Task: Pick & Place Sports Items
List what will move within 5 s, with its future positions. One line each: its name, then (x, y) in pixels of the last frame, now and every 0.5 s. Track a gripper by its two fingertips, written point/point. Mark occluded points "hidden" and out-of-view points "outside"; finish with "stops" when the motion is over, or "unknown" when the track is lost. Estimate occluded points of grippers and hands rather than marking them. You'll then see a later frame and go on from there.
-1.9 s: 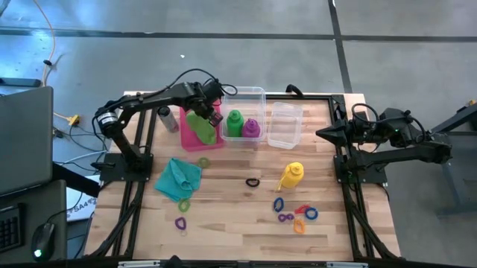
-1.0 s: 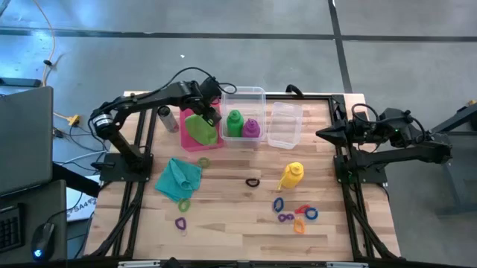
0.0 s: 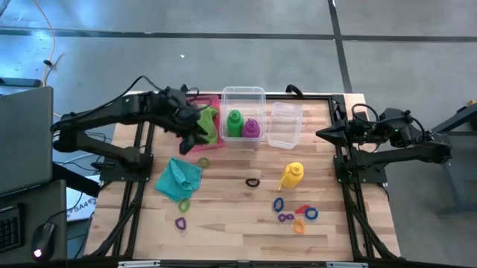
robot's left gripper: (208, 135)/(208, 143) (200, 178)/(196, 187) (190, 203)/(185, 214) (183, 223)/(177, 233) (184, 229)/(180, 239) (182, 226)/(178, 236) (182, 224)/(178, 233) (182, 225)/(178, 234) (180, 223)/(177, 231) (179, 228)/(178, 228) (188, 229)/(188, 229)

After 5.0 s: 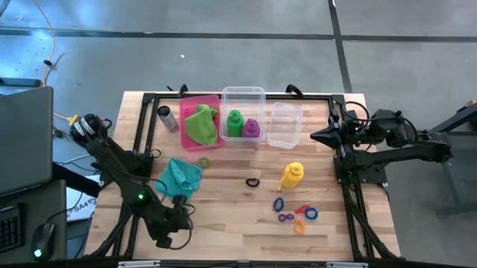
purple hair tie: (189, 224) (205, 212) (224, 190) (234, 165) (239, 148) (246, 134) (260, 121) (269, 122) (273, 137) (274, 144) (275, 145)
robot's left gripper: (188, 229)/(188, 229) (207, 221)/(207, 222) (227, 197)/(227, 197) (239, 168)/(239, 168) (242, 150)/(242, 150) (244, 137)/(244, 138) (262, 124)/(262, 124) (269, 123)/(269, 123) (272, 142)/(272, 142) (273, 149)/(273, 150) (274, 150)/(274, 150)
robot's right gripper: (309, 136)/(309, 136) (308, 134)/(308, 134) (299, 138)/(299, 138) (297, 133)/(297, 133) (296, 130)/(296, 130) (300, 118)/(300, 118) (301, 115)/(301, 115) (303, 111)/(303, 111) (289, 134)/(289, 135) (279, 142)/(279, 143) (278, 144)/(279, 145)

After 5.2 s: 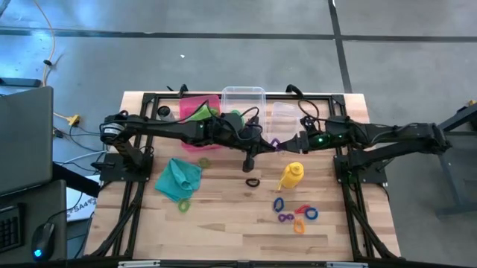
purple hair tie: (276, 145) (276, 150) (276, 149) (276, 148) (278, 143) (282, 135) (286, 127) (288, 124) (279, 135) stops
robot's left gripper: (275, 150)/(275, 150) (274, 155)/(274, 156) (275, 151)/(274, 156) (273, 146)/(272, 159) (261, 145)/(259, 158) (251, 147)/(250, 159) (250, 151)/(249, 162) stops
robot's right gripper: (276, 146)/(277, 147) (274, 148)/(275, 149) (274, 147)/(274, 147) (274, 147)/(274, 147) (275, 136)/(275, 136) (283, 131)/(284, 130) (285, 123)/(286, 122) (286, 122)/(287, 121) (286, 122)/(289, 120) (290, 119)/(292, 116) (305, 129)/(305, 124)

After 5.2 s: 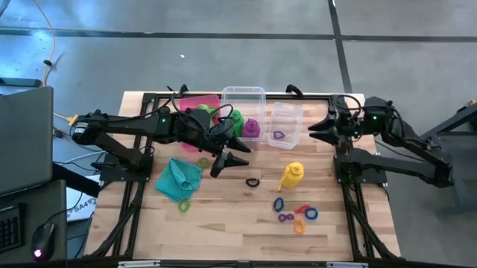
robot's right gripper: (308, 134)/(307, 129) (317, 162)/(311, 156) (326, 191)/(319, 184) (326, 207)/(320, 199) (326, 214)/(322, 205) (312, 217)/(311, 208) (315, 214)/(314, 205) (315, 214)/(314, 207) (312, 216)/(312, 212) (314, 219)/(314, 215) (315, 217)/(315, 217)

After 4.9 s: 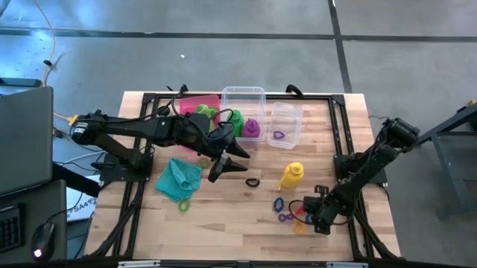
blue hair tie: (312, 218) (317, 217) (314, 207) (307, 189) (295, 160) (292, 139) (291, 123) (288, 116) (283, 115) stops
robot's left gripper: (250, 158)/(247, 170) (250, 158)/(247, 170) (250, 158)/(247, 170) (250, 158)/(247, 170) (253, 154)/(251, 166) (256, 147)/(253, 159) (256, 140)/(254, 151) (256, 141)/(254, 152) (256, 142)/(254, 153) (256, 140)/(255, 151) (251, 138)/(252, 149)
robot's right gripper: (314, 217)/(314, 215) (321, 217)/(321, 217) (319, 205)/(319, 205) (305, 197)/(305, 197) (290, 162)/(290, 161) (287, 138)/(287, 138) (286, 123)/(286, 123) (285, 116)/(285, 116) (281, 116)/(281, 116) (284, 114)/(284, 113) (283, 114)/(285, 113)

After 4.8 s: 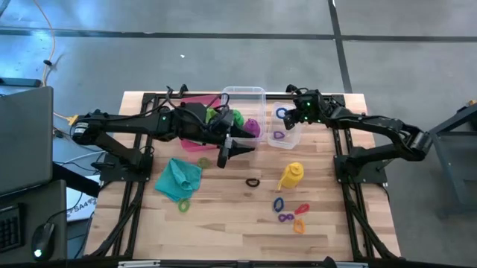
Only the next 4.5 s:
blue hair tie: (282, 113) (280, 118) (279, 124) stops
robot's left gripper: (255, 137)/(255, 149) (245, 140)/(247, 151) (235, 146)/(235, 158) (228, 157)/(229, 171) stops
robot's right gripper: (284, 113)/(285, 112) (285, 110)/(289, 108) (299, 117)/(303, 114) (315, 120)/(314, 116) (331, 133)/(325, 127) (317, 147)/(310, 141) (308, 182)/(301, 176) (311, 205)/(305, 198) (309, 221)/(305, 212) (310, 220)/(306, 211)

